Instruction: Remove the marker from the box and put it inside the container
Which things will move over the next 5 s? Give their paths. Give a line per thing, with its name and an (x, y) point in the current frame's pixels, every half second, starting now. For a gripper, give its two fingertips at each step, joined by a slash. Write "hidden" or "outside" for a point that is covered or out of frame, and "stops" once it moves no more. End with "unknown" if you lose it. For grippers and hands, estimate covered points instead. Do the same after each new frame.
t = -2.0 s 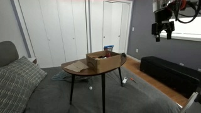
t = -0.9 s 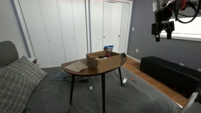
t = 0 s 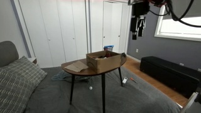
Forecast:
gripper: (140, 36)/(134, 39) (119, 39)/(116, 42) (111, 42)/(110, 44) (111, 42)/(110, 44) (108, 44)/(107, 46) (102, 48)/(104, 51) (101, 50)/(103, 53) (100, 52)/(102, 54) (100, 53)/(102, 56) (100, 55)/(102, 57) (101, 56)/(103, 58)

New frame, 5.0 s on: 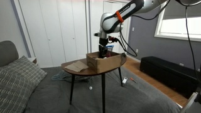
grey marker with black cap: (97, 58) (97, 58) (95, 55) (96, 51) (97, 49) (99, 49) (103, 47) (107, 44) (111, 42) (112, 42) (112, 41)
gripper: (101, 56)/(103, 58) (101, 56)/(102, 57) (101, 52)/(102, 53) (102, 48)/(103, 49) (102, 48)/(103, 49) (104, 46)/(105, 47) (109, 45)/(109, 46) (114, 43)/(114, 43) (117, 41)/(117, 42) (118, 40)/(118, 41) (117, 39)/(117, 40)

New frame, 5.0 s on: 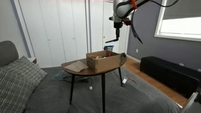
grey marker with black cap: (112, 41) (112, 40) (112, 39) (111, 38) (110, 38) (110, 38) (111, 39) (111, 42) (111, 45) (111, 47) (111, 51)
gripper: (117, 39)/(117, 40) (117, 38)/(117, 39) (116, 35)/(117, 36) (115, 33)/(116, 34) (112, 32)/(113, 33) (111, 32)/(113, 33) (111, 34)/(113, 34) (111, 37)/(113, 37) (111, 38)/(113, 39) (110, 40)/(113, 40) (108, 39)/(113, 40)

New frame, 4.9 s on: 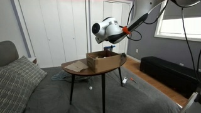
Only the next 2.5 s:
gripper: (109, 39)/(114, 40) (108, 35)/(115, 36) (113, 31)/(121, 32) (113, 31)/(119, 32) (113, 32)/(117, 34) (115, 29)/(115, 31)

